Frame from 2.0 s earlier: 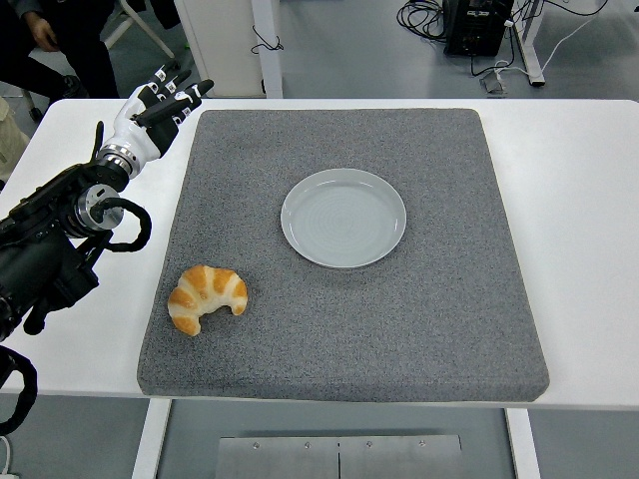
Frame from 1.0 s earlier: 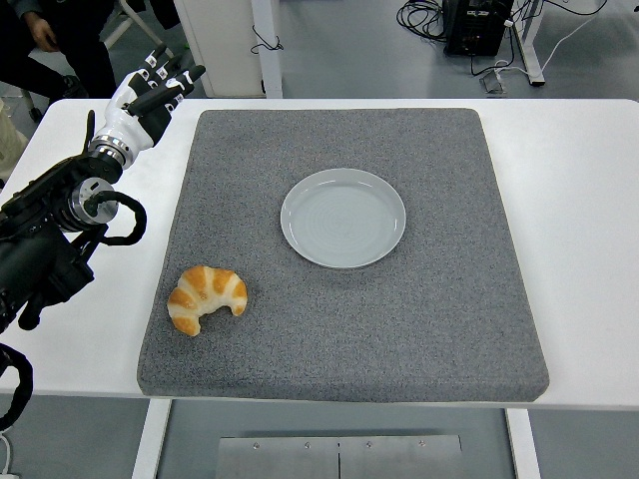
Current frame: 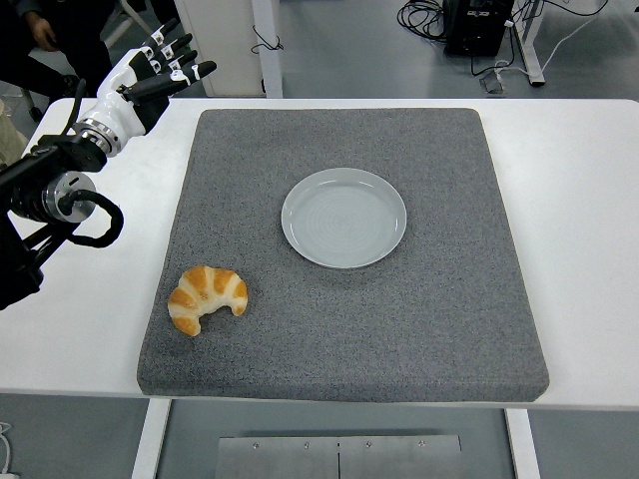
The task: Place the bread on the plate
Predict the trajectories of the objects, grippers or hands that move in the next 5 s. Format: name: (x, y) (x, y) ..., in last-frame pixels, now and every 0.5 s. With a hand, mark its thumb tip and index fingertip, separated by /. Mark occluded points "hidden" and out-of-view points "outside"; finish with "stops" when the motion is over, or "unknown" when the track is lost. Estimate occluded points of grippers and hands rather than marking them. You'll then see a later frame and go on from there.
black and white robot hand: (216, 65)/(192, 36) (236, 122)/(210, 27) (199, 183)/(202, 79) (197, 226)/(221, 124) (198, 277)/(234, 184) (191, 314)/(238, 226) (198, 310)/(243, 221) (218, 319)/(261, 229) (218, 316)/(259, 228) (216, 310)/(254, 234) (217, 297)/(241, 264)

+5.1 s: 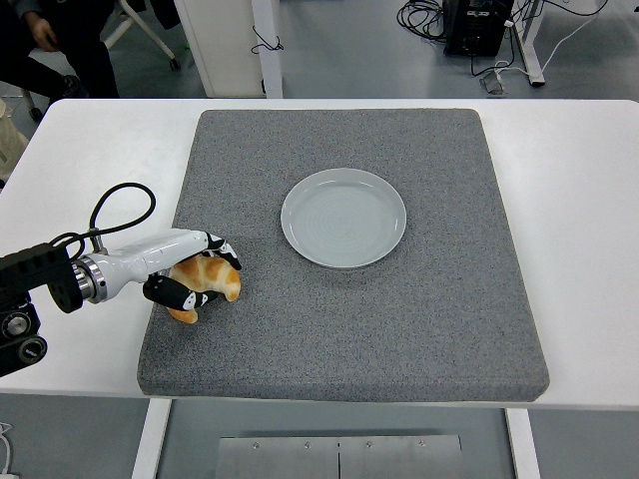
golden croissant: (201, 284) (184, 206) (160, 105) (187, 70) (260, 80) (315, 112) (350, 160) (344, 200) (337, 213) (333, 218) (338, 220)
black and white robot hand: (217, 295)/(240, 268) (200, 219)/(224, 191) (179, 120)/(205, 90) (208, 86)/(234, 57) (279, 97)/(306, 71) (331, 128)/(358, 106) (365, 176)/(393, 158) (358, 214)/(383, 197) (351, 226)/(375, 210) (347, 230)/(370, 214) (352, 232)/(375, 216)

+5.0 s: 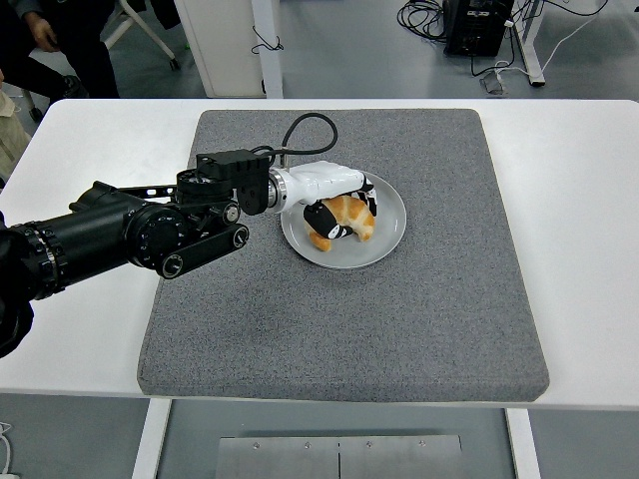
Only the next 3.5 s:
black and white robot hand: (352, 232)/(375, 216) (353, 228)/(379, 211) (350, 225)/(400, 151) (365, 116)/(400, 13) (301, 20)/(286, 2) (246, 28)/(221, 6) (217, 57)/(197, 28) (203, 69)/(185, 47)

